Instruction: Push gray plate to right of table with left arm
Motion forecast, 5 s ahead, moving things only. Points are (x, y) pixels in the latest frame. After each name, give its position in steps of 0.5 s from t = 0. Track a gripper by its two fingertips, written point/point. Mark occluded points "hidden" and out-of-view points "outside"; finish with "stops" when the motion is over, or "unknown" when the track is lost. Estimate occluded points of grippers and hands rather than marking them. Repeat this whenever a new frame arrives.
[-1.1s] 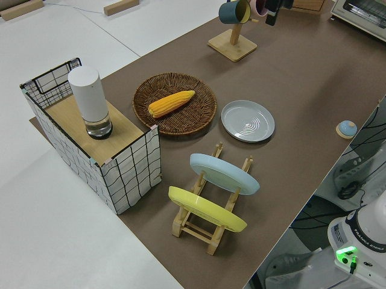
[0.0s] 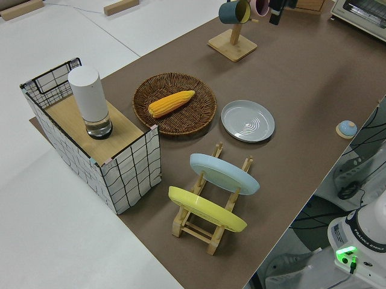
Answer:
gray plate: (248, 121) (248, 121) (248, 121) (248, 121) (246, 119) (245, 118) (246, 115) (254, 109) (276, 98) (297, 87) (307, 79)
black robot gripper: (273, 23)/(291, 7) (257, 56)/(273, 39) (241, 88)/(254, 70) (226, 118)/(237, 100) (228, 124)/(235, 111) (229, 129)/(233, 121) (232, 131)/(235, 127) (241, 124)/(243, 120) (265, 112)/(266, 108) (288, 99)/(290, 96) (300, 92)/(302, 89)

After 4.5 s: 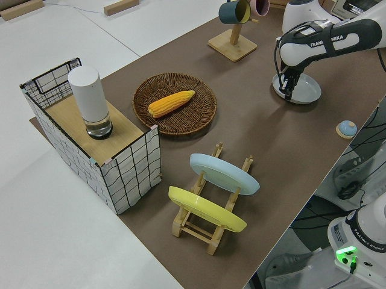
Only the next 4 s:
gray plate: (297, 87) (307, 79) (316, 71) (326, 64) stops
black robot gripper: (287, 100)/(289, 97) (299, 93)/(301, 90) (311, 86)/(314, 83) (322, 79)/(325, 76) (313, 80)/(320, 72) (304, 81)/(315, 69) (288, 79)/(303, 65) (270, 69)/(287, 56) (266, 52)/(285, 41)

